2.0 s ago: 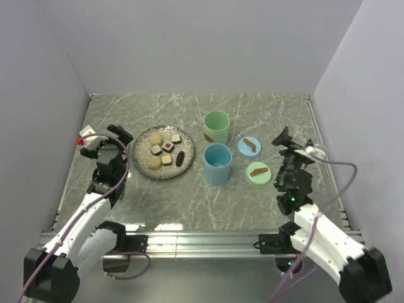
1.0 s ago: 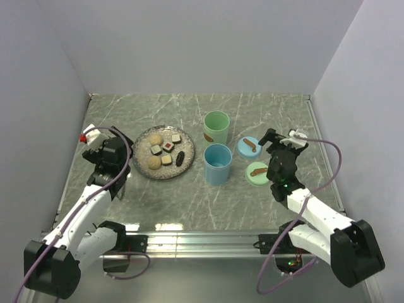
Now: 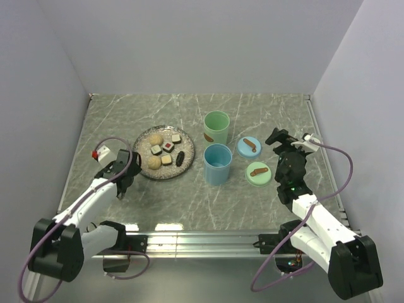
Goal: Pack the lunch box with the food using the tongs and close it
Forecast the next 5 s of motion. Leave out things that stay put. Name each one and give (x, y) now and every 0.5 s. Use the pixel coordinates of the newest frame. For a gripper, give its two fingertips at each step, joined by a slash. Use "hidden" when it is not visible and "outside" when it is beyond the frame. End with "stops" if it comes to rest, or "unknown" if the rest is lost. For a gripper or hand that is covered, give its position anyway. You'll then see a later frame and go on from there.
metal tongs: (122, 169) (122, 169) (117, 170) (106, 167) (110, 140) (108, 122) (106, 127) (105, 128) (102, 131) stops
robot's left gripper: (115, 185)/(131, 170) (120, 189)/(134, 174) (122, 184)/(126, 180) (123, 175)/(123, 174) (117, 147)/(118, 147) (120, 126)/(120, 126) (119, 135)/(123, 133) (110, 129)/(117, 123) (108, 147)/(120, 132) (100, 146)/(110, 130) (103, 144)/(113, 128)
robot's right gripper: (277, 128)/(296, 138) (277, 130)/(296, 141) (279, 132)/(297, 142) (279, 133)/(298, 144) (277, 133)/(295, 143) (275, 133)/(293, 143) (275, 133)/(293, 143) (272, 134)/(290, 143) (267, 134)/(286, 142) stops

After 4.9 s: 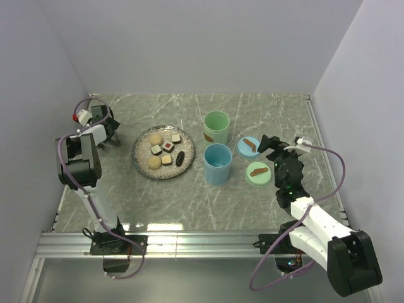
metal tongs: (100, 133) (98, 130) (98, 130) (98, 129) (97, 130) (102, 132) (119, 130) (127, 125) (135, 124) (147, 137) (147, 150)
robot's left gripper: (102, 145)/(113, 129) (104, 136)/(115, 121) (106, 137)/(117, 123) (104, 138)/(116, 124) (101, 140)/(113, 128) (103, 140)/(110, 134) (124, 141)/(132, 136) (123, 131)/(133, 126) (132, 136)/(144, 131) (141, 146)/(152, 142) (139, 162)/(151, 158)
robot's right gripper: (265, 135)/(283, 142) (264, 135)/(283, 142) (264, 136)/(282, 142) (263, 136)/(282, 142) (263, 135)/(282, 141) (264, 134)/(283, 140) (259, 138)/(277, 143) (255, 138)/(272, 143) (250, 135)/(268, 140) (251, 135)/(269, 139) (254, 136)/(272, 140)

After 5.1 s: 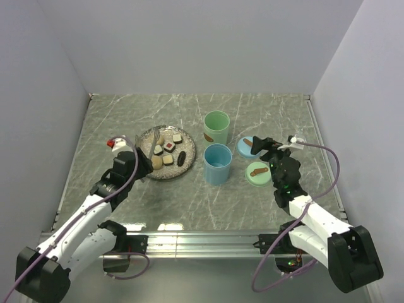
metal tongs: (146, 153) (151, 155) (153, 154) (153, 152) (152, 147) (151, 143) (155, 132) (175, 115) (202, 102) (208, 116) (204, 124)
round tan bun: (157, 139) (157, 139) (157, 139) (157, 137) (157, 131) (157, 126) (162, 114) (187, 98) (219, 85) (221, 99) (216, 109)
robot's left gripper: (139, 166)/(151, 162) (144, 168)/(155, 163) (146, 167)/(156, 163) (148, 166)/(156, 163) (149, 163)/(156, 161) (149, 154)/(155, 152) (153, 143)/(158, 142) (171, 129)/(177, 129) (196, 115)/(202, 115) (200, 132)/(206, 133) (196, 136)/(202, 137)

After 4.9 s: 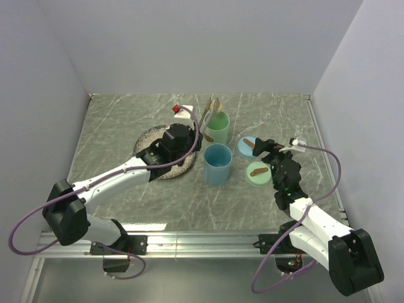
metal tongs: (204, 122) (205, 129) (205, 129) (203, 129) (174, 127) (166, 149) (170, 154) (172, 153) (174, 151) (175, 150) (176, 149)
round tan bun: (217, 107) (215, 114) (216, 122) hidden hidden hidden hidden hidden hidden hidden hidden
robot's left gripper: (196, 134)/(202, 135) (196, 141)/(202, 142) (195, 142)/(204, 144) (192, 143)/(202, 144) (168, 147)/(178, 146) (161, 163)/(171, 162) (166, 169)/(175, 168) (167, 167)/(176, 165) (168, 165)/(178, 163) (171, 164)/(179, 163) (172, 162)/(180, 162)

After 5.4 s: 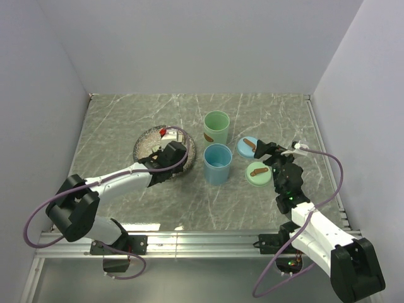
metal tongs: (177, 148) (173, 142) (173, 130) (185, 126) (200, 124) (202, 125) (204, 126) (193, 121) (167, 137) (160, 156) (163, 161)
sushi piece with pale centre: (179, 138) (178, 130) (179, 116) (195, 112) (213, 111) hidden hidden hidden hidden hidden hidden
robot's left gripper: (173, 164)/(179, 163) (170, 154)/(177, 153) (167, 144)/(173, 144) (179, 134)/(186, 134) (193, 135)/(199, 136) (196, 138)/(202, 139) (196, 137)/(205, 139) (189, 134)/(199, 136) (158, 150)/(168, 149) (152, 171)/(161, 169) (157, 173)/(167, 172)

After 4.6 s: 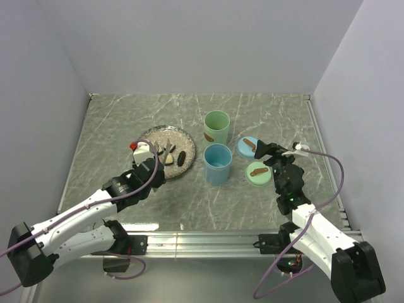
metal tongs: (160, 160) (164, 162) (165, 162) (163, 160) (165, 160) (166, 160) (168, 152) (174, 146) (186, 150) (194, 157) (198, 163)
sushi piece with red centre: (170, 147) (170, 147) (169, 148) (169, 148) (170, 147) (169, 147) (172, 139) (182, 131) (201, 134) (212, 142) (218, 149)
robot's left gripper: (153, 173)/(162, 172) (157, 173)/(166, 172) (157, 174)/(166, 172) (158, 171)/(167, 170) (159, 171)/(168, 169) (161, 174)/(169, 173) (162, 165)/(169, 165) (165, 156)/(172, 156) (176, 162)/(183, 163) (182, 170)/(188, 172) (185, 174)/(191, 177)

